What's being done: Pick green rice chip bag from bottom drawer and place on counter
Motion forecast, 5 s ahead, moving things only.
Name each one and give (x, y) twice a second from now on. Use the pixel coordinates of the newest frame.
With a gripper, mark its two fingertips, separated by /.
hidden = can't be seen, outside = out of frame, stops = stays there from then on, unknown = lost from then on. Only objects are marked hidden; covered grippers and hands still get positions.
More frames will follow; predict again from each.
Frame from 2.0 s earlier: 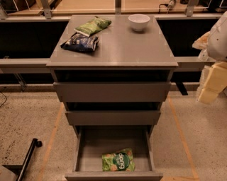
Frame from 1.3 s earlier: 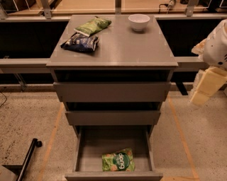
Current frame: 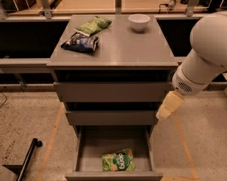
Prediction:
robot gripper with yellow fingers: (160, 118)/(159, 115) (148, 127)/(148, 124) (136, 137)/(137, 133) (127, 143)/(128, 139) (124, 143)/(125, 139) (118, 143)/(119, 139) (108, 143)/(110, 140) (104, 144)/(107, 141) (102, 146)/(106, 144) (100, 150)/(120, 143) (100, 154)/(126, 146)

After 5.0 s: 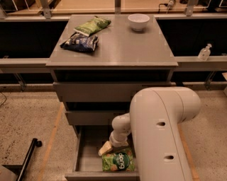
robot gripper with yellow fingers: (100, 154)/(126, 146) (101, 154)/(127, 148) (103, 154)/(128, 150) (103, 154)/(128, 151) (103, 156)/(128, 152) (105, 156)/(129, 154) (109, 156)/(133, 157) (113, 155)/(136, 157) (116, 155)/(138, 158) stops

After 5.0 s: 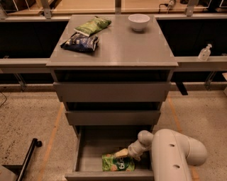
green Dang rice chip bag: (118, 162) (116, 162) (113, 162) (110, 162) (109, 162) (107, 159) (104, 155) (101, 154) (100, 154) (101, 152) (102, 147)
robot gripper with yellow fingers: (115, 156)/(137, 160) (116, 158)/(133, 161) (117, 160)/(128, 162) (118, 161)/(125, 162) (117, 162)/(124, 163) (115, 157)/(120, 158) (112, 153)/(115, 154) (107, 152)/(110, 152) (106, 152)/(109, 152) (108, 150)/(110, 151) (109, 144)/(111, 145)

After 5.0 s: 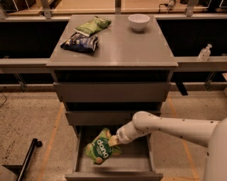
green Dang rice chip bag: (102, 147) (103, 134) (101, 119) (98, 118) (92, 118) (85, 110) (80, 98) (79, 80) (78, 62) (77, 49) (81, 27)
robot gripper with yellow fingers: (109, 144)/(111, 145) (108, 131)/(111, 132) (106, 114)/(109, 115) (103, 114)/(106, 115) (98, 113)/(101, 114) (92, 107)/(95, 108) (87, 93)/(90, 95) (85, 74)/(89, 76) (83, 55)/(87, 57) (81, 43)/(85, 45) (86, 19)/(90, 21)

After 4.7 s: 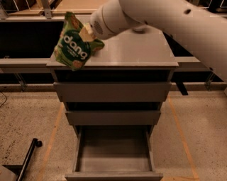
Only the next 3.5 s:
green Dang rice chip bag: (76, 43) (84, 19) (91, 9) (99, 7) (107, 8) (124, 16) (134, 24) (133, 29)
robot gripper with yellow fingers: (80, 36)/(84, 38) (88, 11)/(92, 13) outside outside outside (134, 7)/(137, 10) (138, 13)/(141, 15) (139, 22)/(142, 23)

